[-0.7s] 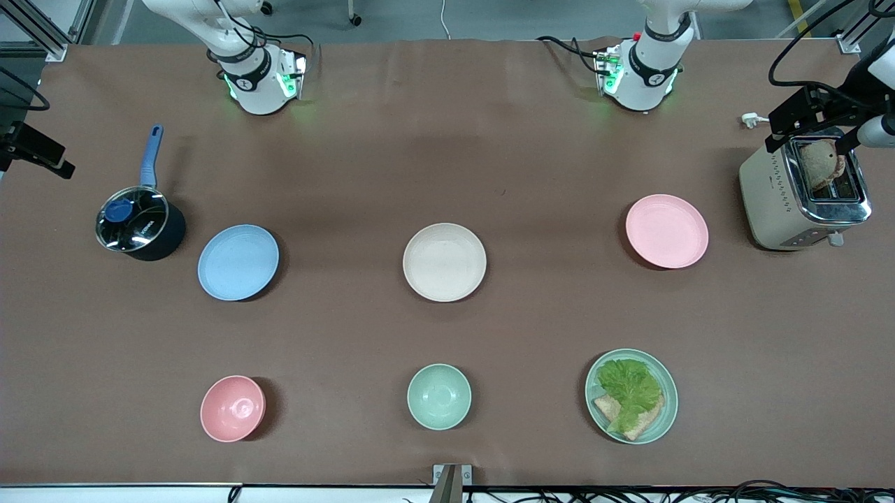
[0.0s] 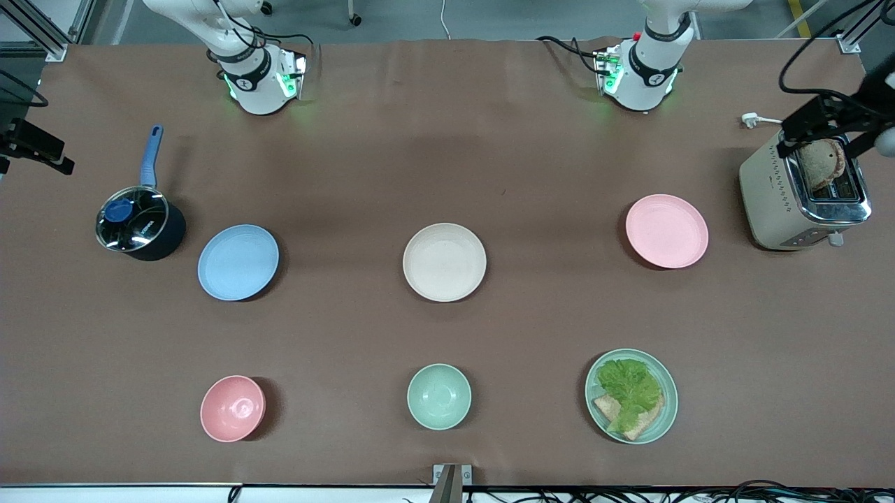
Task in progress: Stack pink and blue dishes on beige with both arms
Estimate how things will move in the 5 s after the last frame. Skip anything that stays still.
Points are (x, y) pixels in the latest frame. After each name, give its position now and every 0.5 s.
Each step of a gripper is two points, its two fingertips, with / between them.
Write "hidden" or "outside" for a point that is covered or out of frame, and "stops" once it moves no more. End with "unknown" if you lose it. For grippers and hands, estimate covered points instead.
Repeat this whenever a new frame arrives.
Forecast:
blue plate: (238, 263) (238, 263) (238, 263) (238, 263) (239, 263) (237, 265) (215, 269) (203, 271) (244, 265) (274, 268) (308, 267)
pink plate: (667, 231) (667, 231) (667, 231) (667, 231) (667, 231) (667, 231) (664, 232) (662, 236) (660, 246) (634, 253) (567, 258)
robot's left gripper: (781, 153)/(844, 153) (773, 218)/(823, 218) (721, 261)/(761, 262) (694, 253)/(730, 257) (685, 241)/(719, 245) (688, 238)/(711, 241) (688, 240)/(705, 242) (695, 244)/(699, 245) (708, 250)/(709, 250) (669, 255)/(671, 255) (565, 253)/(567, 253)
robot's right gripper: (11, 169)/(70, 170) (79, 233)/(122, 228) (138, 275)/(167, 265) (179, 280)/(201, 270) (204, 271)/(211, 267) (209, 269)/(210, 269) (161, 272)/(162, 272) (158, 267)/(160, 267) (201, 262)/(204, 262) (233, 268)/(235, 268) (270, 268)/(273, 267)

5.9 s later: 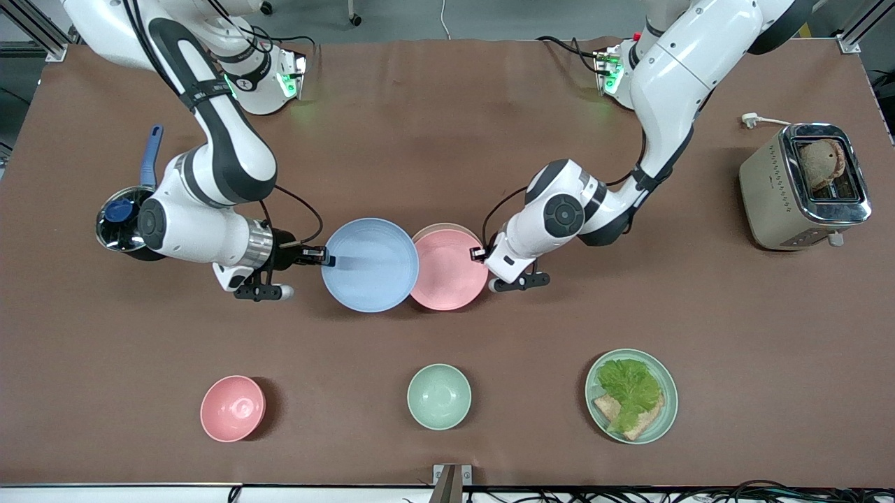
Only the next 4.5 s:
blue plate: (369, 264) (387, 258) (407, 254) (431, 260) (437, 262) stops
robot's left gripper: (481, 259)/(484, 259) (469, 255)/(484, 253) (509, 263)/(546, 256) (596, 262)/(640, 256) (703, 207)/(759, 201) (762, 106)/(823, 99) (791, 142)/(856, 139) (795, 132)/(861, 129) (789, 135)/(855, 133) (780, 141)/(844, 140)
robot's right gripper: (331, 261)/(333, 261) (346, 254)/(348, 253) (371, 251)/(373, 251) (394, 258)/(396, 258) (395, 258)/(405, 258) (354, 262)/(386, 260) (205, 263)/(249, 261) (44, 198)/(99, 207) outside/(47, 180) outside/(50, 186)

